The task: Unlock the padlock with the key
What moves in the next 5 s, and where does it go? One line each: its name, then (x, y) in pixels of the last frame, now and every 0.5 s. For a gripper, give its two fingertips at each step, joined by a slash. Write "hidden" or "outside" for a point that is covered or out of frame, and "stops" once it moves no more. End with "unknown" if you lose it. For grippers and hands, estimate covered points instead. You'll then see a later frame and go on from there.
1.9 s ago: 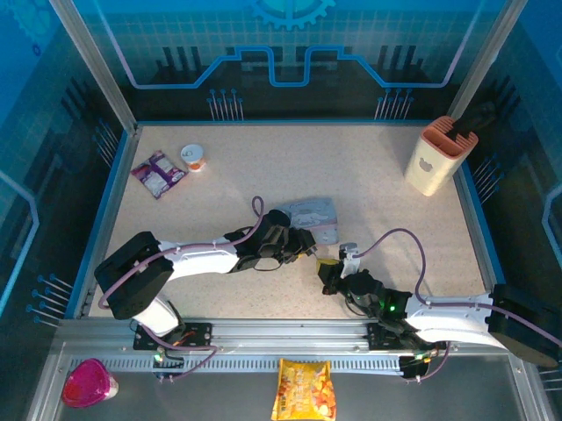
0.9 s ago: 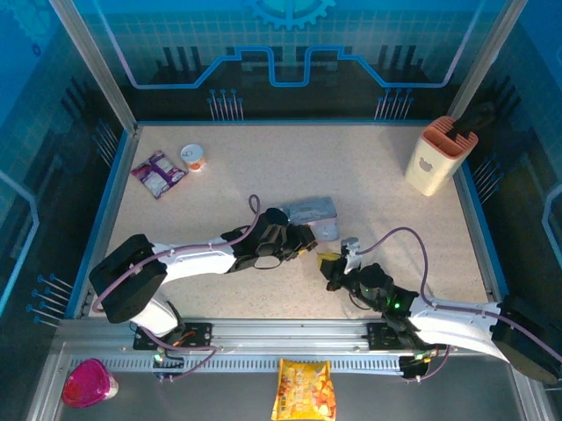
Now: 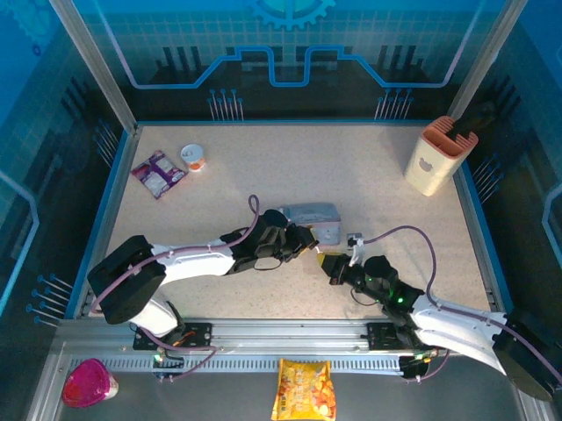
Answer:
light blue cartoon tin box: (310, 225) (309, 225) (310, 221) (314, 220) (315, 220) (315, 218) (315, 217) (313, 215) (313, 213) (318, 215) (319, 215)
small black padlock: (313, 241) (314, 243) (316, 243) (319, 243) (320, 243) (320, 243) (320, 241) (319, 238) (318, 235) stops
small silver key: (319, 252) (320, 253) (322, 253) (326, 253) (328, 252) (329, 250) (330, 247) (329, 244) (328, 239) (330, 236) (330, 235)
robot's left gripper: (312, 244)/(315, 241) (312, 244)/(315, 242) (315, 244)/(317, 243) (319, 243)/(320, 242) (319, 244)/(320, 243) (320, 244)/(321, 243) (320, 243)/(321, 242) (319, 241)/(321, 240) (318, 235)/(319, 234) (320, 231)/(321, 230) (321, 231)/(322, 230)
robot's right gripper: (321, 254)/(321, 254) (321, 255)/(322, 255) (324, 254)/(324, 255) (328, 253)/(328, 254) (330, 252)/(330, 252) (330, 251)/(330, 251) (331, 249)/(331, 249) (330, 246)/(331, 246) (328, 240)/(329, 240) (331, 235)/(331, 236) (331, 234)/(331, 235)

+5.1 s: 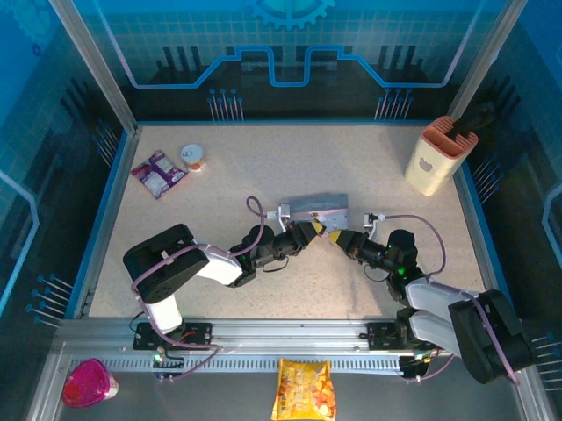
light blue cartoon tin box: (319, 215) (321, 215) (323, 216) (325, 217) (325, 217) (325, 216) (328, 218) (332, 222) (332, 225) stops
small black padlock: (321, 232) (322, 232) (323, 233) (325, 233) (325, 233) (325, 233) (326, 236) (327, 245) (324, 251) stops
small silver key: (330, 234) (331, 235) (332, 236) (333, 237) (333, 237) (333, 236) (334, 239) (334, 249) (330, 256) stops
robot's left gripper: (322, 230)/(323, 229) (323, 230)/(324, 229) (324, 232)/(325, 230) (326, 233)/(327, 232) (326, 233)/(327, 232) (326, 233)/(327, 232) (326, 237)/(327, 236) (328, 246)/(329, 245) (324, 254)/(326, 253) (329, 273)/(333, 271) (313, 266)/(320, 263)
robot's right gripper: (331, 234)/(331, 234) (331, 234)/(331, 234) (331, 236)/(331, 236) (333, 237)/(334, 237) (334, 237)/(334, 237) (334, 237)/(334, 237) (335, 240)/(335, 240) (335, 251)/(335, 251) (331, 259)/(332, 260) stops

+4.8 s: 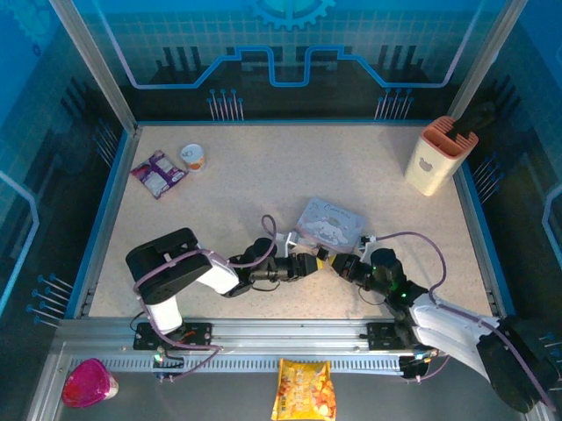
small silver key: (329, 258) (331, 259) (340, 254) (335, 247) (328, 248) (315, 237) (314, 234) (315, 233) stops
robot's left gripper: (316, 268)/(322, 265) (308, 267)/(316, 263) (306, 254)/(317, 252) (312, 244)/(325, 245) (314, 242)/(324, 243) (310, 232)/(317, 232) (311, 228)/(316, 229) (307, 229)/(313, 230) (311, 231)/(314, 232) (312, 230)/(313, 230) (313, 224)/(313, 224)
robot's right gripper: (331, 258)/(331, 259) (332, 266)/(332, 266) (342, 253)/(342, 253) (338, 245)/(338, 245) (330, 251)/(331, 251) (316, 241)/(317, 240) (315, 235)/(315, 235) (316, 234)/(316, 234) (315, 233)/(315, 233) (316, 232)/(317, 231) (316, 231)/(319, 228)

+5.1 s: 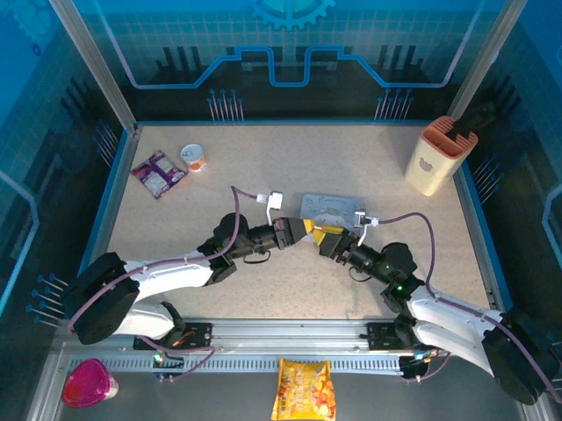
small silver key: (316, 228) (317, 226) (317, 227) (317, 229) (316, 229) (316, 229) (316, 230) (317, 232) (330, 238) (353, 249) (363, 257)
robot's left gripper: (314, 223)/(314, 223) (314, 222)/(314, 222) (314, 221)/(314, 221) (315, 225)/(315, 225) (314, 226)/(314, 226) (313, 226)/(314, 226) (313, 226)/(314, 226) (313, 226)/(313, 226) (297, 227)/(307, 230) (309, 251)/(324, 257) (318, 246)/(334, 252)
robot's right gripper: (316, 231)/(318, 228) (319, 230)/(320, 228) (317, 232)/(318, 229) (318, 231)/(320, 229) (316, 231)/(317, 229) (316, 232)/(317, 230) (317, 233)/(318, 232) (318, 233)/(318, 233) (334, 236)/(334, 236) (356, 253)/(357, 253) (367, 262)/(367, 262)

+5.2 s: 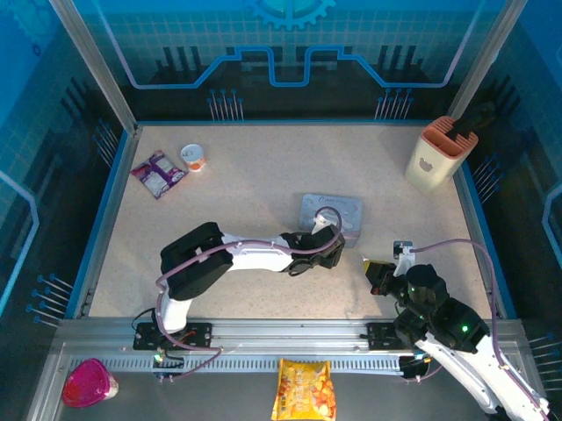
light blue cartoon tin box: (330, 219) (329, 219) (322, 217) (306, 219) (300, 225) stops
small silver key: (364, 259) (359, 259) (342, 261) (313, 267) (305, 258) stops
robot's left gripper: (317, 245)/(334, 251) (318, 246)/(330, 249) (301, 238)/(309, 239) (289, 242)/(298, 241) (293, 247)/(300, 244) (293, 249)/(300, 245) (294, 248)/(300, 244) (294, 248)/(300, 243) (295, 248)/(301, 243) (297, 248)/(303, 243) (299, 250)/(305, 245)
robot's right gripper: (367, 262)/(367, 262) (365, 262)/(365, 262) (347, 265)/(347, 265) (316, 269)/(317, 269) (309, 261)/(309, 261) (308, 261)/(308, 261) (308, 260)/(308, 260) stops

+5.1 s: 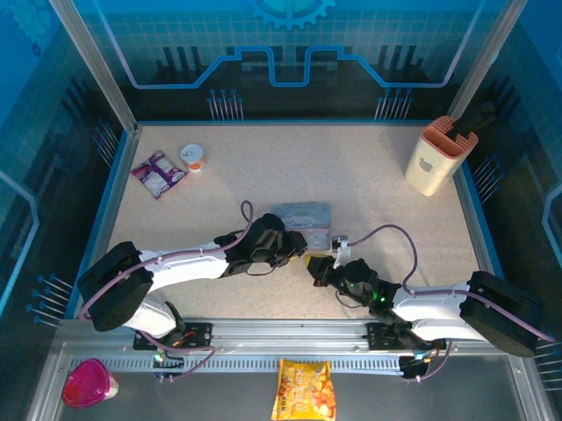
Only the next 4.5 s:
robot's left gripper: (300, 251)/(306, 245) (300, 249)/(306, 244) (300, 254)/(308, 249) (297, 257)/(304, 253) (293, 249)/(301, 244) (290, 253)/(299, 248) (295, 254)/(299, 252) (298, 252)/(300, 251) (297, 249)/(299, 248) (294, 250)/(295, 249)
robot's right gripper: (308, 256)/(308, 256) (308, 254)/(309, 254) (309, 260)/(309, 260) (306, 263)/(307, 263) (306, 264)/(306, 265) (301, 264)/(301, 264) (301, 264)/(301, 264) (306, 260)/(311, 266) (295, 258)/(306, 258) (298, 267)/(310, 263)

